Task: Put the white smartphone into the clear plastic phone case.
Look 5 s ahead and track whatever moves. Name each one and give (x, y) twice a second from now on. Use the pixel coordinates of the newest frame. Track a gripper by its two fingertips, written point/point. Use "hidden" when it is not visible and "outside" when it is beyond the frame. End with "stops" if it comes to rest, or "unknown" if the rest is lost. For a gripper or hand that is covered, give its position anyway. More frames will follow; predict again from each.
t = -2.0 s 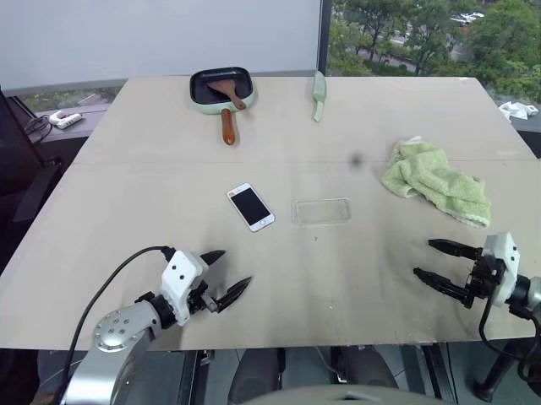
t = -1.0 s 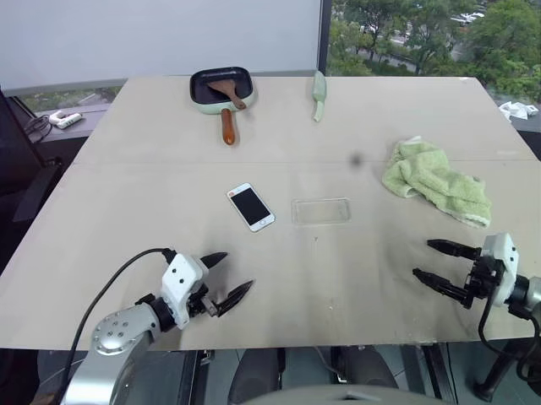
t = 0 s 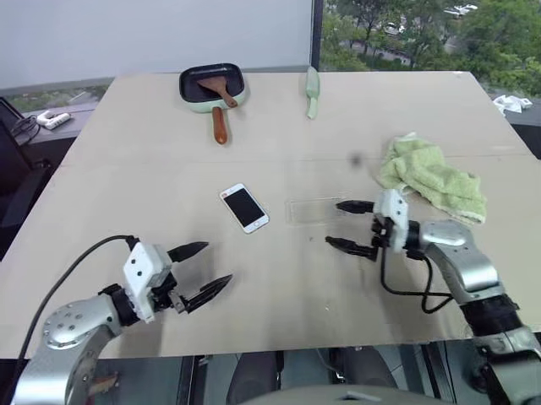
white smartphone: (244, 208) (243, 208) (244, 208) (243, 208) (243, 208) (239, 209) (242, 208) (244, 206) (243, 204) (268, 201) (319, 206)
clear plastic phone case: (316, 211) (316, 213) (323, 226) (322, 245) (321, 245) (317, 246) (320, 246) stops
left gripper: (209, 243)/(232, 274) (198, 245)/(223, 277) (198, 244)/(223, 276) (194, 244)/(220, 276) (178, 249)/(206, 278) (156, 250)/(188, 277) (154, 247)/(187, 273) (155, 244)/(188, 269) (158, 242)/(191, 268) (171, 228)/(203, 254) (211, 213)/(233, 239)
right gripper: (336, 205)/(325, 239) (323, 208)/(316, 234) (324, 236)/(324, 241) (316, 246)/(315, 258) (278, 203)/(264, 234) (245, 198)/(227, 234) (251, 200)/(238, 224) (256, 199)/(245, 221) (256, 198)/(247, 220) (286, 194)/(277, 217) (339, 197)/(331, 224)

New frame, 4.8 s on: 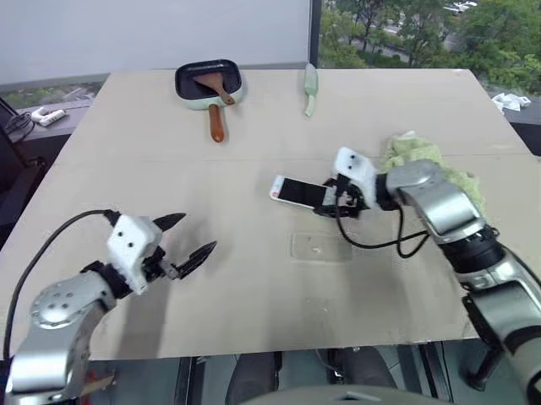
white smartphone: (303, 193) (342, 226) (344, 235) (344, 238) (342, 229) (342, 228) (343, 226) (343, 224) (343, 228) (343, 234) (342, 238)
left gripper: (186, 214)/(217, 241) (249, 210)/(257, 235) (280, 220)/(284, 233) (311, 229)/(311, 232) (327, 228)/(327, 231) (330, 232)/(330, 235) (329, 233)/(329, 235) (329, 231)/(329, 234) (327, 229)/(327, 231) (325, 225)/(325, 228) (321, 230)/(321, 233)
right gripper: (324, 185)/(314, 210) (362, 215)/(356, 244) (361, 222)/(359, 252) (359, 230)/(361, 259) (356, 231)/(358, 258) (359, 220)/(356, 251) (359, 216)/(355, 245) (359, 215)/(356, 240) (360, 216)/(358, 242) (361, 218)/(361, 248) (361, 223)/(360, 253)

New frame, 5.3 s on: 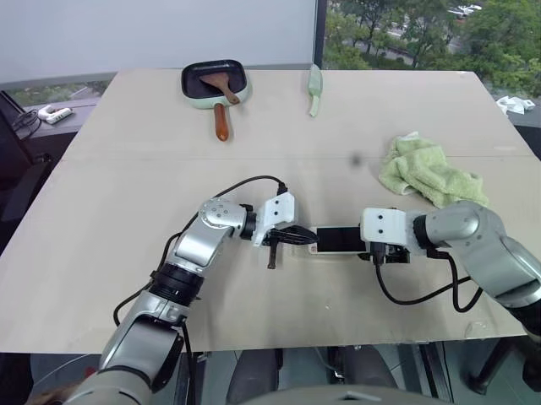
right gripper: (360, 226)/(358, 255) (354, 233)/(352, 263) (354, 233)/(351, 262) (354, 233)/(351, 262) (352, 231)/(348, 266) (346, 227)/(341, 265) (331, 224)/(328, 247) (335, 246)/(335, 252) (343, 260)/(343, 264) (345, 250)/(345, 253) (335, 241)/(335, 245)

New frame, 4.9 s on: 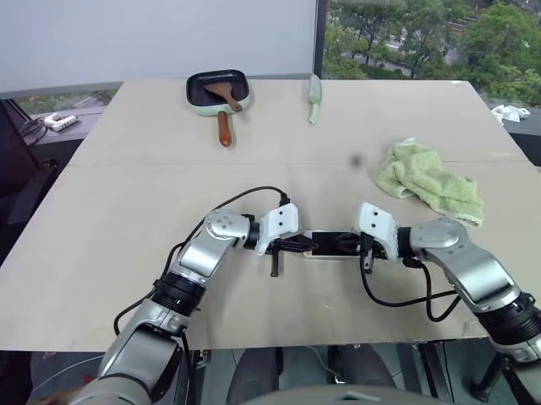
clear plastic phone case: (325, 246) (325, 246) (325, 245) (325, 245) (329, 245) (335, 245) stops
left gripper: (319, 245)/(319, 247) (319, 245)/(319, 247) (315, 240)/(315, 242) (291, 226)/(291, 229) (290, 240)/(290, 242) (304, 244)/(304, 247) (307, 241)/(307, 244) (306, 224)/(306, 227) (315, 225)/(315, 228) (319, 241)/(319, 244) (319, 246)/(319, 248)
right gripper: (333, 241)/(333, 245) (346, 238)/(346, 241) (376, 226)/(376, 229) (388, 233)/(388, 236) (385, 237)/(385, 240) (379, 245)/(379, 248) (373, 237)/(373, 240) (384, 217)/(384, 221) (376, 213)/(375, 215) (369, 226)/(368, 229) (362, 231)/(362, 234)

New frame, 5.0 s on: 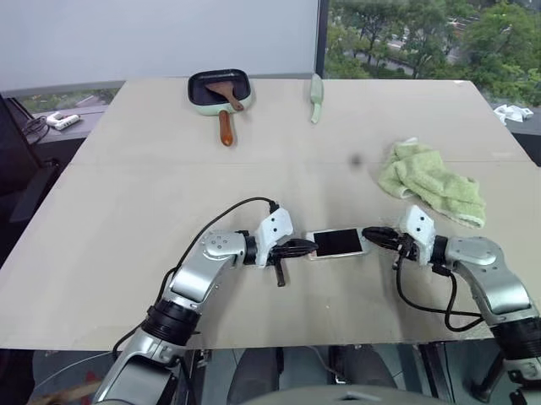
right gripper: (362, 231)/(362, 234) (353, 240)/(353, 243) (347, 241)/(347, 245) (347, 235)/(347, 239) (357, 235)/(357, 238) (369, 235)/(369, 238) (369, 225)/(369, 227) (366, 228)/(366, 231) (364, 226)/(364, 229) (362, 229)/(362, 231) (358, 231)/(358, 234)

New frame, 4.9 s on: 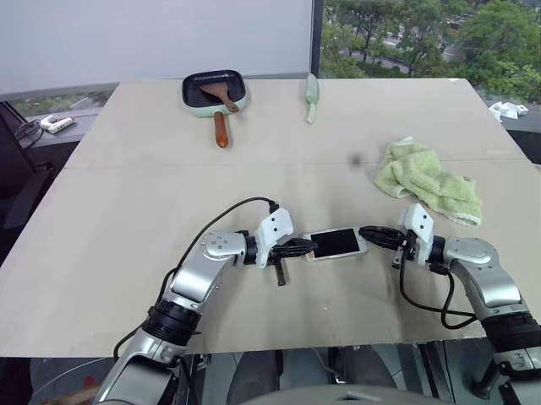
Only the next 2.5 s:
left gripper: (318, 245)/(318, 247) (316, 247)/(316, 250) (314, 249)/(314, 251) (308, 241)/(308, 243) (267, 237)/(272, 246) (235, 247)/(254, 280)
right gripper: (358, 230)/(358, 233) (357, 235)/(357, 237) (358, 239)/(358, 242) (370, 234)/(365, 249) (396, 235)/(384, 266) (426, 251)/(414, 283)

